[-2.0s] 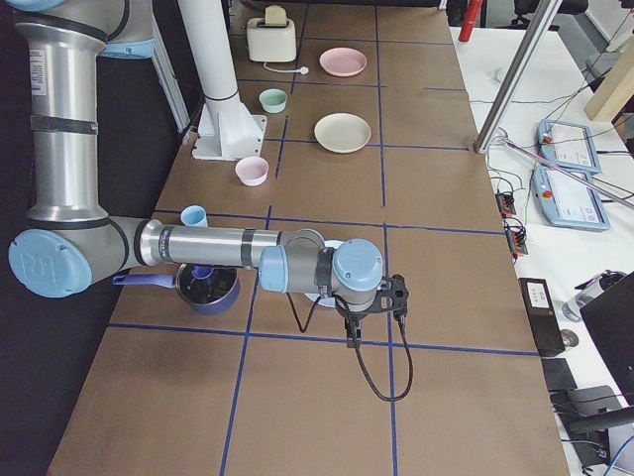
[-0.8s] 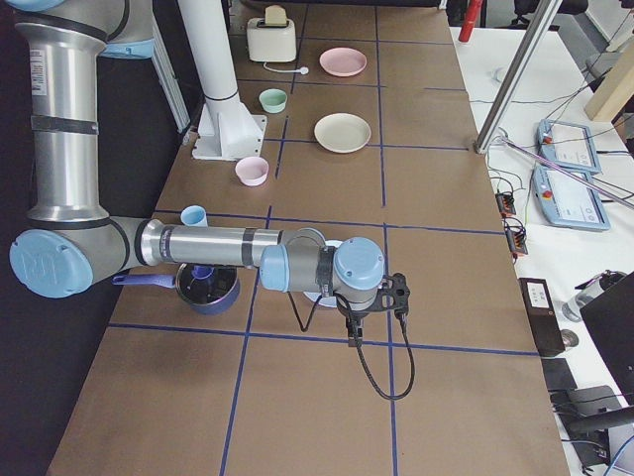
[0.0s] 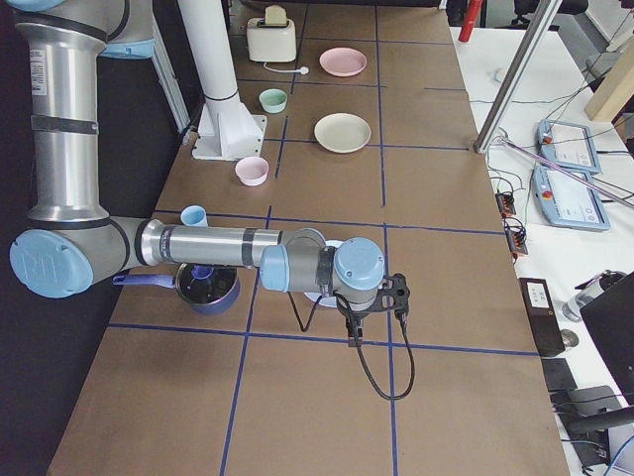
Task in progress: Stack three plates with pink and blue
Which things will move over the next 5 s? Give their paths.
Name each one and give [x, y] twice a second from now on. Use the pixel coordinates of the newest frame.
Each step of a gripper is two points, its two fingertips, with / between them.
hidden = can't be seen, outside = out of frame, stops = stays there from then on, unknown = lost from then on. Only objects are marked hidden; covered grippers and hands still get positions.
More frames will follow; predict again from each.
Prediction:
robot's left gripper: outside/[355, 0] outside/[355, 0] outside/[355, 0] outside [356, 3]/[357, 9] [351, 23]/[353, 30] [348, 39]/[351, 46] [345, 46]/[347, 54] [345, 49]/[346, 55] [344, 53]/[344, 54] [346, 46]/[346, 46]

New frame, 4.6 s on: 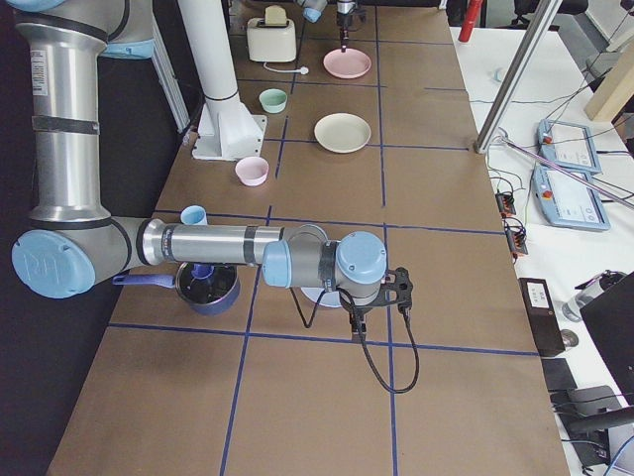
pink plate: [347, 62] [357, 58] [366, 54] [358, 77] [350, 99] [345, 117] [343, 129] stops
robot's left gripper: [343, 53]/[343, 53] [348, 45]/[348, 45] [359, 42]/[359, 42] [356, 58]/[357, 58] [342, 85]/[342, 86] [330, 102]/[330, 102] [330, 105]/[331, 106] [332, 98]/[339, 102] [339, 88]/[347, 92] [345, 77]/[353, 80] [350, 65]/[358, 69]
robot's right gripper: [355, 295]/[357, 332] [358, 292]/[361, 328] [365, 276]/[367, 309] [367, 266]/[365, 297] [356, 272]/[353, 302] [353, 274]/[351, 303] [349, 276]/[346, 306] [340, 284]/[338, 313] [333, 289]/[331, 316] [331, 298]/[330, 315] [331, 304]/[331, 307]

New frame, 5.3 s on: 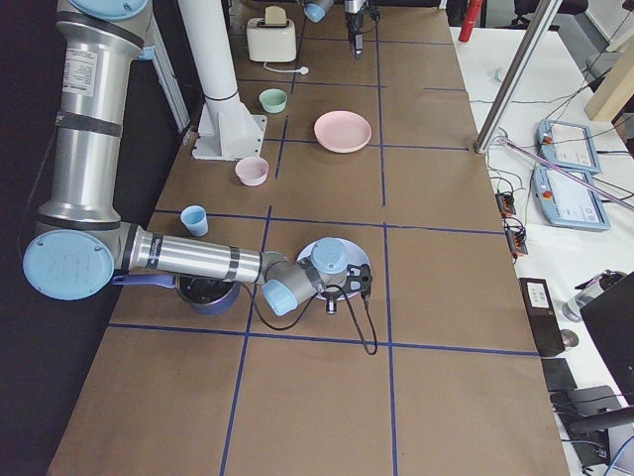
light blue plate: [334, 269] [350, 223] [353, 188] [354, 155] [355, 125] [350, 127] [345, 129] stops
robot's left gripper: [353, 55]/[357, 61] [357, 34]/[356, 43] [361, 11]/[357, 21] [360, 6]/[356, 15] [361, 2]/[357, 10] [360, 0]/[357, 9] [360, 0]/[356, 9] [360, 0]/[356, 9] outside/[357, 4] stops
robot's right gripper: [332, 299]/[332, 302] [347, 257]/[347, 258] [365, 200]/[365, 202] [360, 171]/[360, 172] [350, 145]/[350, 146] [340, 138]/[340, 139] [342, 137]/[342, 139] [344, 127]/[342, 144] [358, 134]/[357, 155] [368, 177]/[372, 201] [364, 245]/[371, 275]

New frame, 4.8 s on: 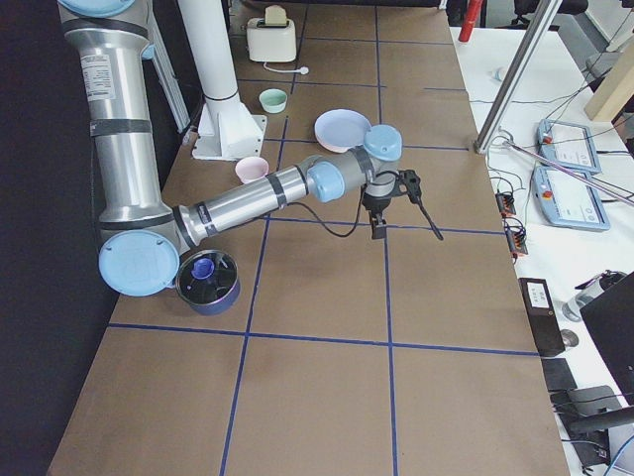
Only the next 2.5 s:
robot's right gripper: [369, 211]/[375, 237] [350, 278]/[357, 310] [329, 309]/[332, 344] [329, 313]/[329, 349] [333, 312]/[332, 349] [333, 309]/[332, 345]

